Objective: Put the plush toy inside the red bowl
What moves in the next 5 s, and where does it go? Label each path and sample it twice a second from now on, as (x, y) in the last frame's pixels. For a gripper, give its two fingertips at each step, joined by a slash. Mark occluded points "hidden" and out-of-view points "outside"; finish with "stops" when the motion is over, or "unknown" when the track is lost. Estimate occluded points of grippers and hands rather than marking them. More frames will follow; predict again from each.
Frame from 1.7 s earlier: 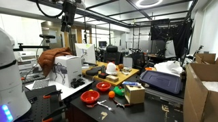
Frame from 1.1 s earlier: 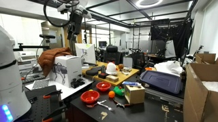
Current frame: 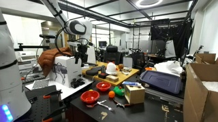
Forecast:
gripper: (82, 67)/(77, 64) (88, 77)/(83, 73) (93, 82)/(88, 79) (95, 84)/(90, 80) (94, 84)/(89, 80) (94, 82)/(90, 79) (92, 86)/(87, 83) (89, 87)/(84, 84) (86, 87)/(79, 84) stops

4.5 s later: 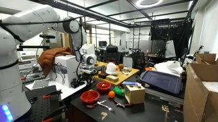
gripper: (86, 87)/(79, 84) (87, 86)/(79, 84) (88, 85)/(80, 83) (91, 88)/(83, 86) (92, 90)/(85, 88) (93, 90)/(85, 89) (94, 90)/(86, 89) (95, 90)/(87, 89) (96, 92)/(88, 91) stops

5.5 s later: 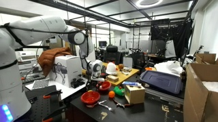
yellow banana plush toy: (90, 92) (90, 92) (90, 92) (90, 92) (89, 92) (89, 91) (88, 91) (88, 84) (90, 78) (94, 77) (98, 80)
gripper: (95, 92)/(88, 91) (95, 90)/(87, 89) (94, 90)/(87, 89) (94, 91)/(86, 91) (93, 92)/(85, 91) (91, 93)/(87, 93) (90, 93)/(87, 93) (88, 85)/(86, 85) (92, 79)/(89, 78) (96, 77)/(93, 77) (101, 80)/(98, 80)

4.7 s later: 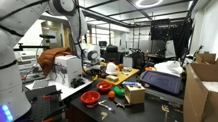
yellow banana plush toy: (96, 78) (98, 82) (97, 86) (93, 90) (87, 92) (86, 92) (88, 94) (90, 96) (92, 98) stops
gripper: (98, 78)/(96, 78) (101, 82)/(99, 82) (100, 86)/(98, 86) (97, 91)/(94, 90) (90, 94)/(88, 93) (89, 93)/(87, 92) (89, 93)/(87, 91) (90, 92)/(85, 88) (93, 87)/(86, 83) (97, 76)/(90, 73) (96, 68)/(89, 66)

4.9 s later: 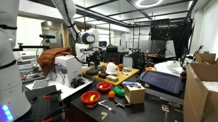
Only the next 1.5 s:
gripper: (96, 69)/(89, 67) (89, 62)/(83, 60) (82, 54)/(77, 53) (83, 52)/(77, 51)

